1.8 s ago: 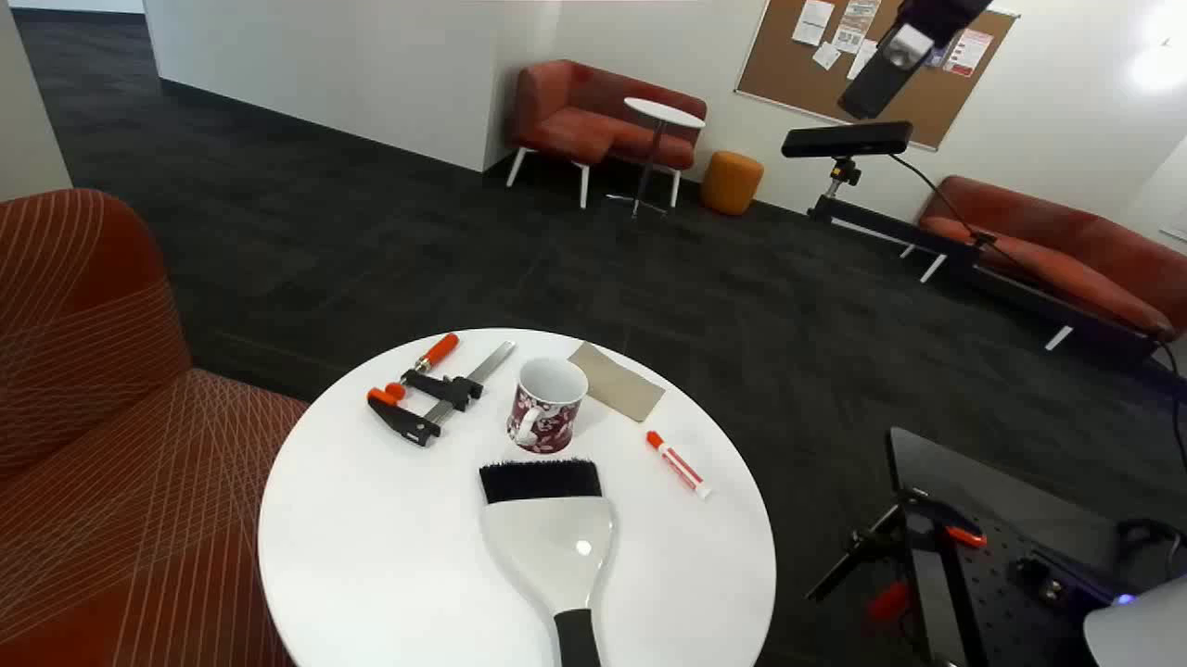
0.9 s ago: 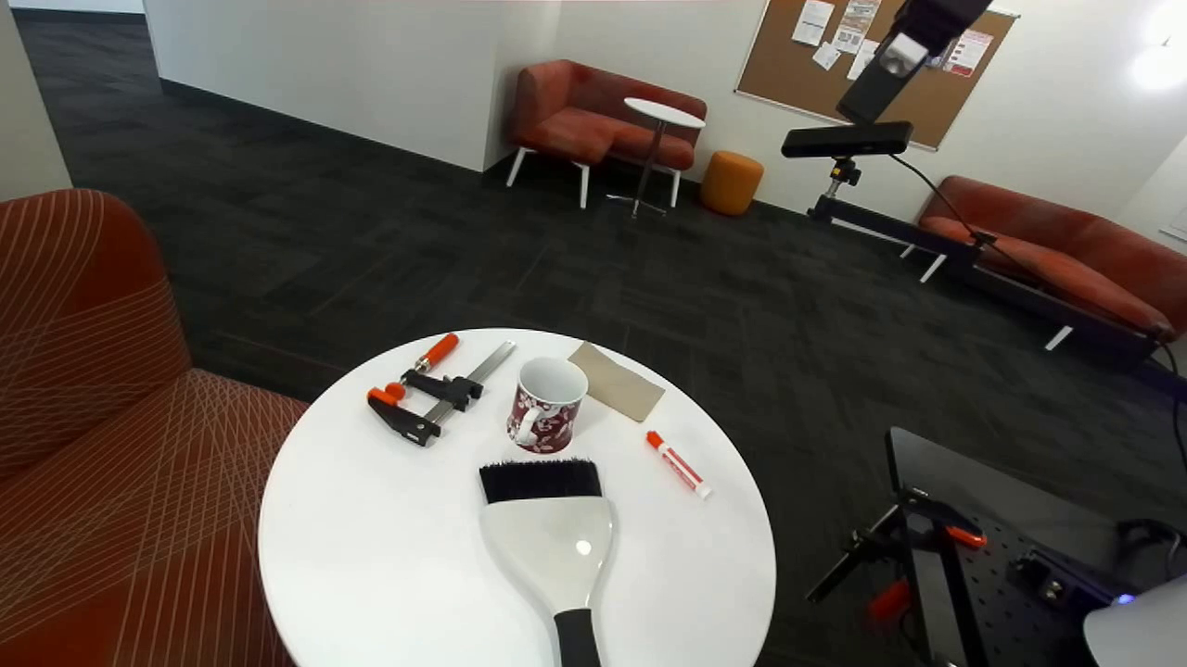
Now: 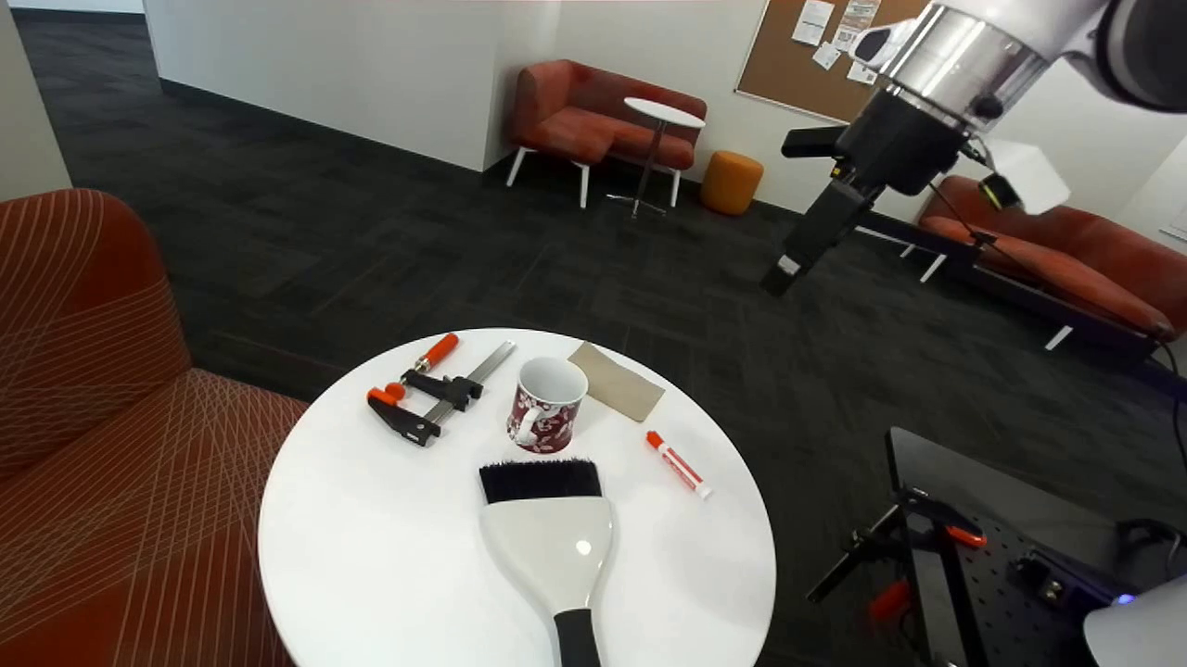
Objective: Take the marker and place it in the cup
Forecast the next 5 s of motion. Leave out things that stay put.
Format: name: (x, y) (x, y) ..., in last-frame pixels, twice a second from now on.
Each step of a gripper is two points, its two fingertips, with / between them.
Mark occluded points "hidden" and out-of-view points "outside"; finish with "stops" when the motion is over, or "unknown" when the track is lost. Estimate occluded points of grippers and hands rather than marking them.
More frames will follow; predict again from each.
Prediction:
red and white marker: (679, 465) (679, 465) (679, 465) (679, 465) (679, 465) (679, 465) (677, 461) (674, 450) (670, 439) (674, 406) (688, 342)
gripper: (792, 269)/(769, 289) (787, 320)/(756, 342) (787, 322)/(756, 344) (776, 371)/(742, 397) (740, 406)/(703, 430) (716, 421)/(679, 444) (701, 433)/(667, 455) (684, 445)/(670, 454) (671, 441)/(663, 446) (658, 395)/(651, 401) (678, 324)/(672, 331)

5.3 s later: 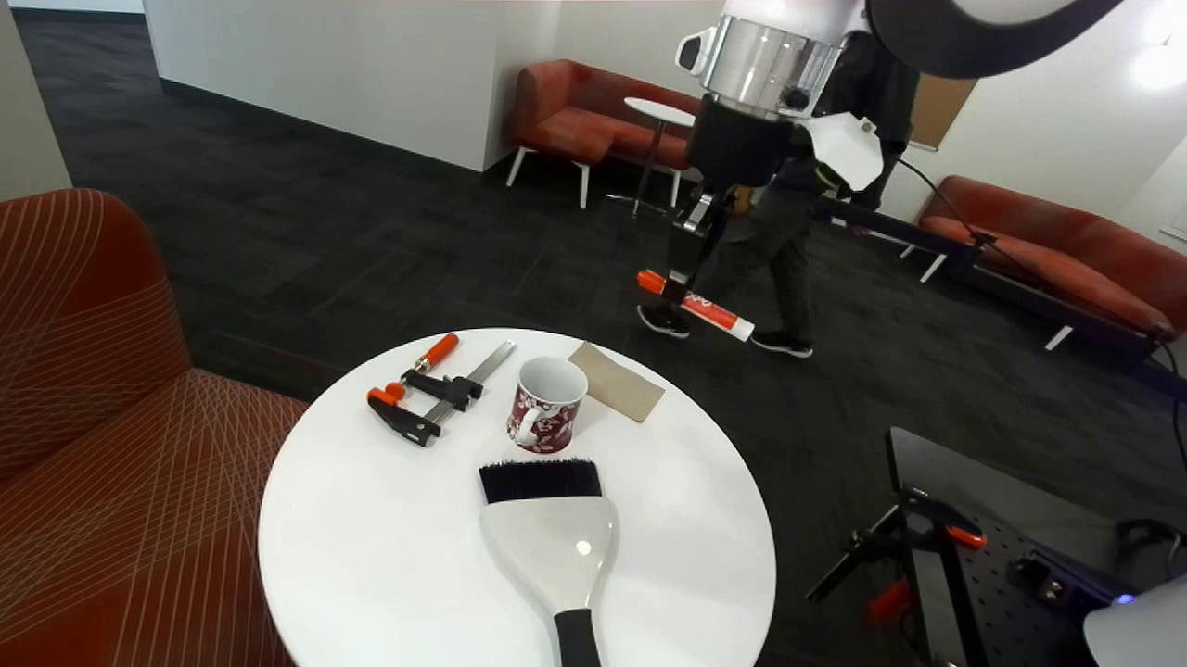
red and white marker: (695, 306) (675, 289) (654, 272) (628, 255) (597, 266) (578, 299) (570, 317) (562, 326) (552, 342) (549, 361) (547, 373)
gripper: (675, 291)/(670, 298) (673, 289)/(668, 297) (646, 260)/(638, 267) (622, 227)/(610, 232) (589, 245)/(574, 248) (581, 281)/(566, 282) (576, 284)/(562, 286) (561, 301)/(546, 303) (560, 328)/(546, 330) (558, 348)/(545, 351) (562, 360)/(539, 366)

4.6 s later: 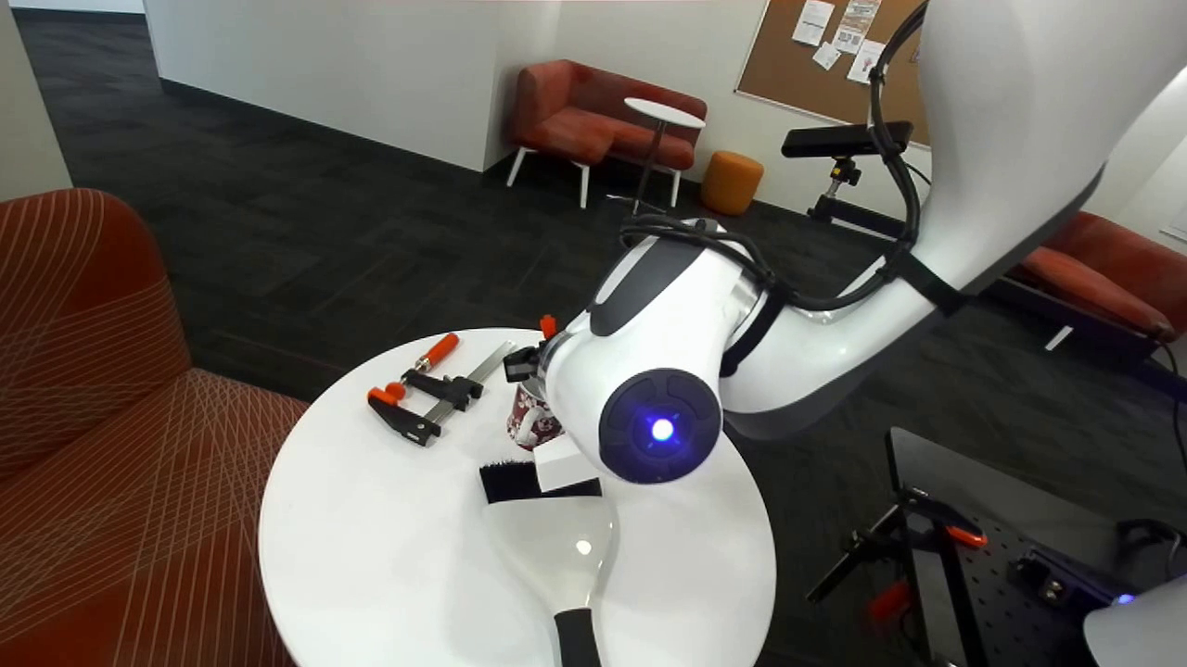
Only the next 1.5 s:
red and white marker: (549, 365) (547, 374) (545, 384) (543, 393)
gripper: (557, 351)/(543, 354) (566, 357)/(535, 365) (579, 321)/(510, 334) (582, 275)/(508, 282)

